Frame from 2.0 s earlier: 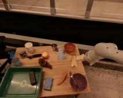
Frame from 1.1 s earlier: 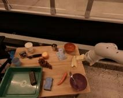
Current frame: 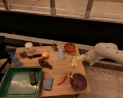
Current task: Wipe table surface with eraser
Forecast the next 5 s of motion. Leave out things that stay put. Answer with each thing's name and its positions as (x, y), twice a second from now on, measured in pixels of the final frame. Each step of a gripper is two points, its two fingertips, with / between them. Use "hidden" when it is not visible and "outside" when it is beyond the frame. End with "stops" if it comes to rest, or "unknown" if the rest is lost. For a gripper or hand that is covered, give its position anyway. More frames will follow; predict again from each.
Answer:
robot's right gripper: (78, 61)/(91, 65) (78, 61)/(91, 65) (67, 61)/(80, 62) (51, 64)/(64, 62) (50, 64)/(62, 63) (43, 65)/(57, 61) (28, 70)/(41, 62) (20, 76)/(32, 66) (20, 77)/(32, 66) (19, 80)/(32, 71) (20, 83)/(34, 74)

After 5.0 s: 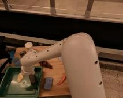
black eraser: (33, 78) (33, 78) (33, 78) (32, 78) (32, 79) (31, 76) (34, 68) (44, 64) (45, 64) (56, 63) (60, 66)
robot's right gripper: (20, 83)/(34, 74) (24, 82)/(37, 74) (24, 79)/(37, 73) (25, 78)/(35, 73) (29, 77)/(31, 75) (28, 74)/(29, 74) (31, 65)/(31, 64) (42, 59)/(43, 58) (43, 59)/(43, 58) (54, 58)/(55, 58) (60, 61)/(61, 61)

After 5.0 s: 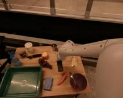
black eraser: (60, 66) (60, 66) (60, 66) (61, 67) (62, 66) (58, 65) (58, 69) (61, 66) (61, 63) (58, 67) (59, 69)
robot's right gripper: (60, 61)/(61, 61) (60, 61)/(60, 61) (60, 62)/(61, 62) (60, 63)/(61, 63) (63, 61)/(63, 61) (58, 60)/(59, 60) (58, 65)/(59, 65) (62, 62)/(62, 62) (62, 58)/(62, 58) (58, 62)/(59, 62) (60, 65)/(61, 65)

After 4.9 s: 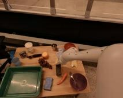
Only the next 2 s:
black eraser: (59, 70) (60, 65) (60, 64) (58, 70) (60, 69)
robot's right gripper: (59, 65)/(60, 65) (63, 60)/(64, 60) (61, 59)/(62, 59) (58, 65)/(59, 65) (60, 65)/(61, 65)

